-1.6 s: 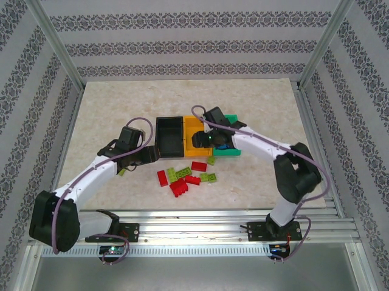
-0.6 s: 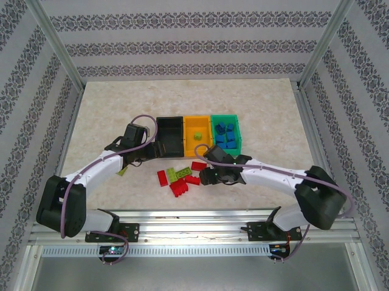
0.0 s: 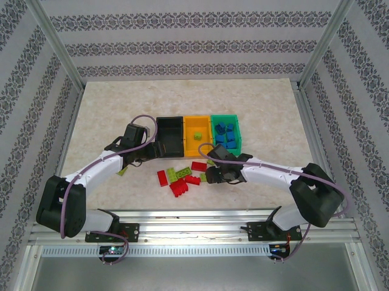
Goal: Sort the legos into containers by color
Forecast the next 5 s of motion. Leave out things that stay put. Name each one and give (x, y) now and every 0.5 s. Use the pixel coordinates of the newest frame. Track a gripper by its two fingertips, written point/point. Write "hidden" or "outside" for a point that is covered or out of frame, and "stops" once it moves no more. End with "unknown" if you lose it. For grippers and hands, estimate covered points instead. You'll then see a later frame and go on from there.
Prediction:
small lime brick: (198, 136) (198, 136) (197, 139) (195, 146) stops
small lime brick: (211, 160) hidden hidden (211, 160) hidden hidden hidden hidden hidden (197, 136) (197, 136)
robot's right gripper: (210, 177)/(220, 175) (213, 177)/(217, 177) (199, 139)/(204, 139) (198, 141)/(207, 139) (209, 161)/(219, 161) (205, 158)/(216, 159) (209, 160)/(215, 160) (205, 145)/(210, 145) (194, 128)/(203, 127) (198, 154)/(207, 152) (199, 172)/(208, 171)

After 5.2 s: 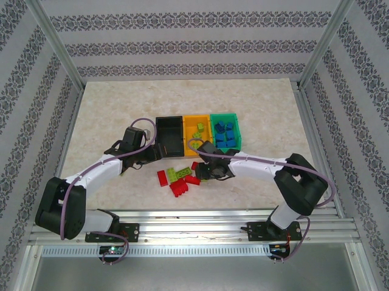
small lime brick: (204, 177) (204, 178) (204, 178) hidden hidden hidden hidden (201, 133) stops
small lime brick: (121, 171) (121, 171) (121, 171) (121, 171) hidden hidden hidden (121, 171) (121, 171) (124, 162) hidden
robot's left gripper: (153, 156)/(163, 152) (153, 156)/(163, 152) (153, 156)/(163, 152) (153, 156)/(163, 152) (151, 157)/(162, 153) (142, 160)/(154, 156) (115, 168)/(125, 160) (114, 176)/(126, 166) (115, 175)/(124, 166) (122, 163)/(129, 156) (159, 129)/(168, 125)
robot's right gripper: (200, 174)/(209, 173) (197, 174)/(206, 173) (201, 176)/(207, 175) (201, 151)/(207, 151) (191, 127)/(197, 127) (189, 129)/(198, 128) (198, 140)/(207, 139) (203, 145)/(213, 144) (204, 146)/(213, 145) (204, 146)/(213, 145) (214, 153)/(223, 153)

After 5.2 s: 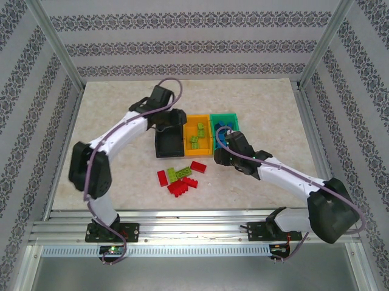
robot's left gripper: (175, 123)/(183, 121) (183, 122)/(195, 122) (172, 128)/(185, 128) (156, 146)/(170, 146) (152, 153)/(166, 152) (151, 153)/(165, 152) (143, 153)/(158, 151) (126, 162)/(139, 157) (128, 166)/(140, 160) (129, 167)/(142, 161) (132, 166)/(145, 160)
robot's right gripper: (217, 154)/(227, 154) (220, 157)/(230, 158) (196, 163)/(205, 162) (182, 169)/(191, 166) (183, 173)/(192, 171) (178, 172)/(188, 171) (164, 163)/(175, 161) (156, 166)/(170, 162) (159, 165)/(168, 163) (160, 167)/(164, 166) (175, 150)/(178, 149)

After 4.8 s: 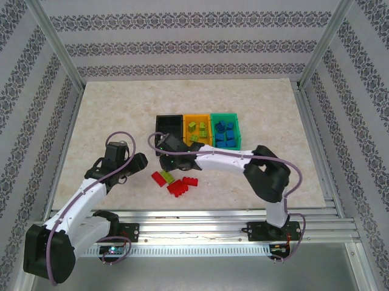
robot's left gripper: (131, 166)/(143, 160) (133, 166)/(145, 160) (133, 164)/(146, 158) (134, 163)/(147, 157) (135, 163)/(147, 157) (135, 162)/(147, 156) (136, 162)/(148, 156) (136, 163)/(148, 156) (137, 163)/(149, 156) (138, 163)/(150, 156) (140, 165)/(152, 158)
robot's right gripper: (165, 162)/(168, 161) (195, 138)/(200, 137) (194, 143)/(203, 143) (167, 178)/(176, 174) (167, 178)/(175, 174) (176, 169)/(185, 166) (173, 167)/(183, 163) (177, 169)/(181, 167) (186, 139)/(191, 138) (197, 138)/(206, 137) (194, 149)/(203, 147)

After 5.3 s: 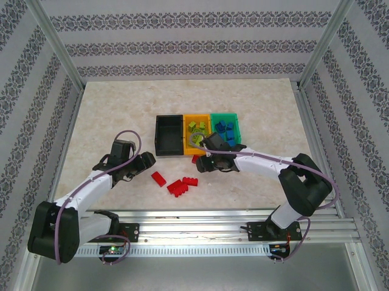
long red brick: (199, 161) (199, 161) (199, 161) hidden hidden (169, 126) (165, 128) (163, 128) (162, 128) (162, 128) hidden
long red brick: (159, 179) (159, 179) (159, 179) (159, 179) (159, 179) (159, 179) (159, 179) (159, 179) (160, 179) (163, 172) (167, 138)
robot's left gripper: (141, 167)/(153, 160) (141, 167)/(153, 160) (141, 166)/(153, 159) (141, 166)/(153, 159) (141, 167)/(153, 160) (142, 167)/(154, 160) (142, 171)/(155, 164) (148, 179)/(163, 176) (154, 180)/(166, 178) (161, 170)/(166, 170) (164, 137)/(169, 136)
robot's right gripper: (200, 165)/(209, 163) (201, 167)/(212, 163) (199, 167)/(210, 162) (197, 166)/(206, 160) (191, 161)/(196, 158) (176, 144)/(181, 142) (169, 130)/(179, 127) (186, 143)/(196, 140) (188, 144)/(199, 141) (190, 145)/(200, 141) (193, 147)/(204, 143)

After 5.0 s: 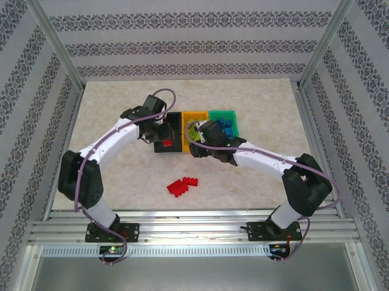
long red brick: (167, 138) (169, 135) (171, 133) (173, 131) stops
long red brick: (190, 181) (190, 181) (190, 181) (190, 181) (190, 181) (192, 184) (193, 179) (192, 168) hidden (170, 141) (170, 141)
long red brick: (181, 190) (181, 190) (181, 190) (181, 190) (181, 190) (185, 195) stops
robot's left gripper: (164, 137)/(169, 136) (164, 125)/(173, 124) (161, 127)/(173, 126) (156, 146)/(167, 144) (154, 160)/(165, 157) (154, 159)/(165, 157) (153, 162)/(164, 159) (152, 165)/(164, 162) (151, 168)/(162, 164) (151, 169)/(162, 166) (155, 167)/(165, 163)
robot's right gripper: (193, 147)/(204, 143) (200, 151)/(211, 148) (202, 153)/(213, 150) (194, 173)/(203, 167) (186, 180)/(195, 173) (183, 181)/(188, 177) (188, 178)/(191, 176) (184, 155)/(188, 153) (165, 123)/(172, 121) (172, 132)/(180, 130) (186, 145)/(195, 142)

